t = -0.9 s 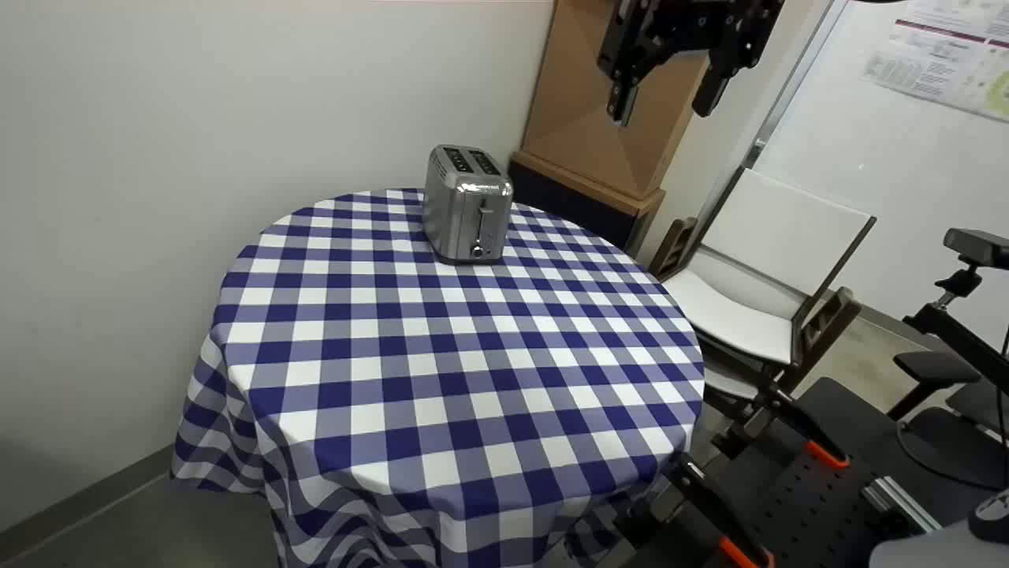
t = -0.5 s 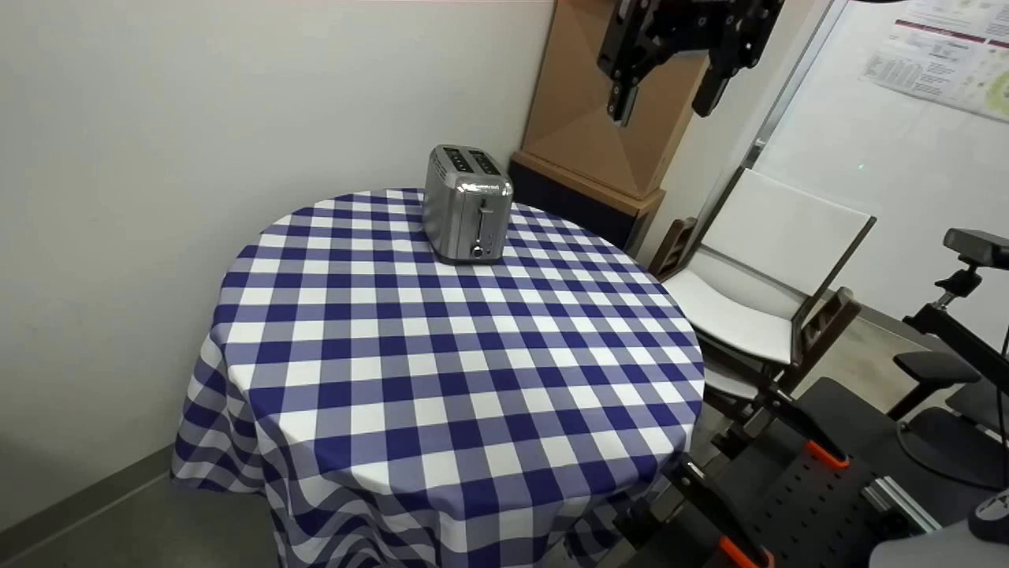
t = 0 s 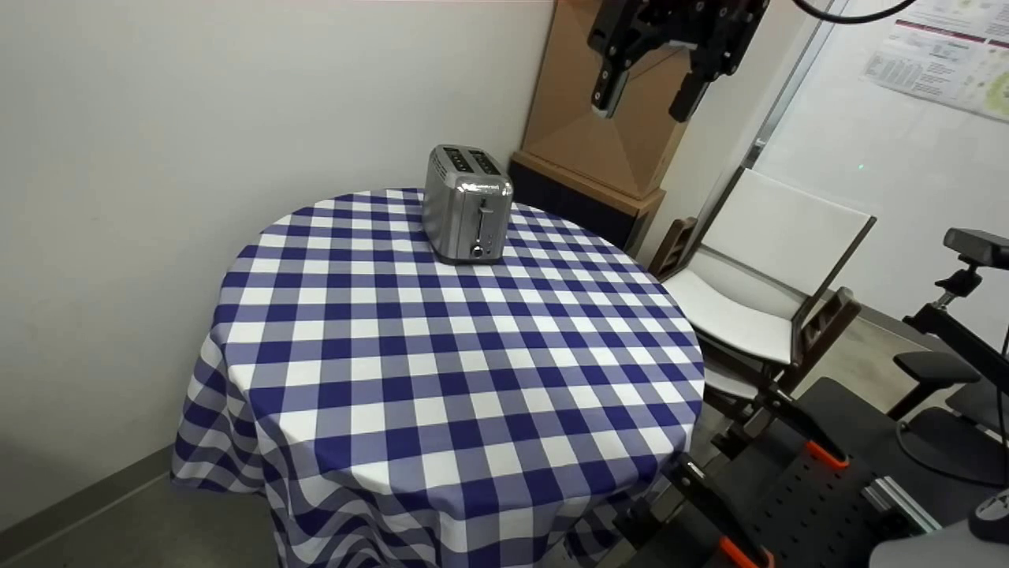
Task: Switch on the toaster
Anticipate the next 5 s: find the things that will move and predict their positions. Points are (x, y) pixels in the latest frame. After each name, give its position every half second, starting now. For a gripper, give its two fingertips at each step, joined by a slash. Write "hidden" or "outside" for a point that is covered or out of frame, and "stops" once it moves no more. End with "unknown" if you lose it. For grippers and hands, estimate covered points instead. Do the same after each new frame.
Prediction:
toaster lever: (486, 210) (486, 210) (486, 210) (486, 210) (486, 210) (486, 210) (486, 210) (486, 211) (484, 221) (482, 234) (481, 239)
gripper: (675, 118)/(605, 115) (664, 123)/(612, 115) (605, 139)/(589, 139) (538, 148)/(537, 148) (524, 165)/(524, 165) (511, 180)/(511, 180) (498, 191)/(497, 191) (491, 207)/(490, 207) (487, 215)/(487, 215) (485, 235)/(484, 235) (484, 236)/(484, 236)

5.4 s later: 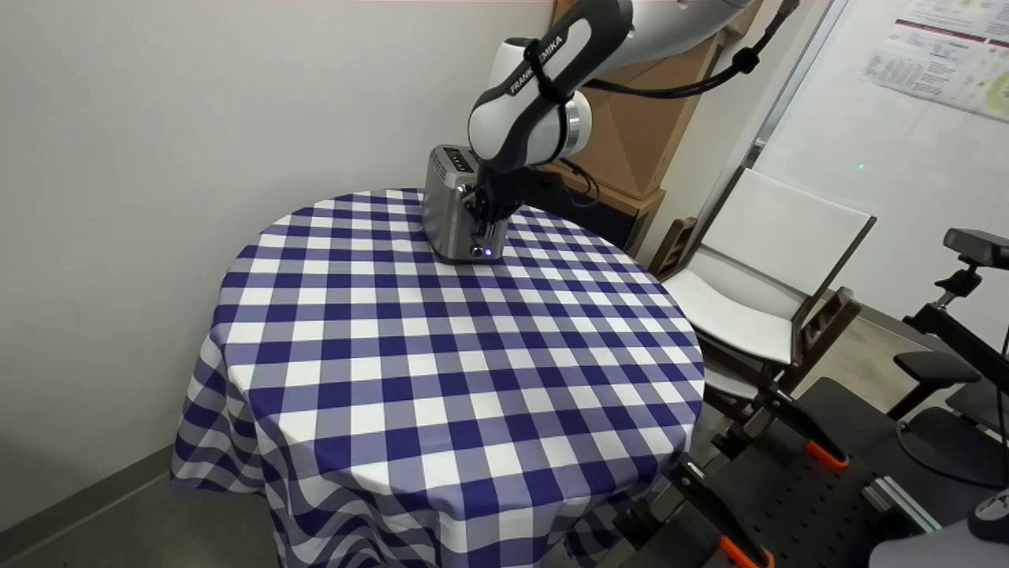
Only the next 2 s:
gripper: (486, 235)/(485, 236) (491, 196)/(490, 196) (504, 165)/(504, 165) (553, 168)/(527, 167) (599, 163)/(545, 161)

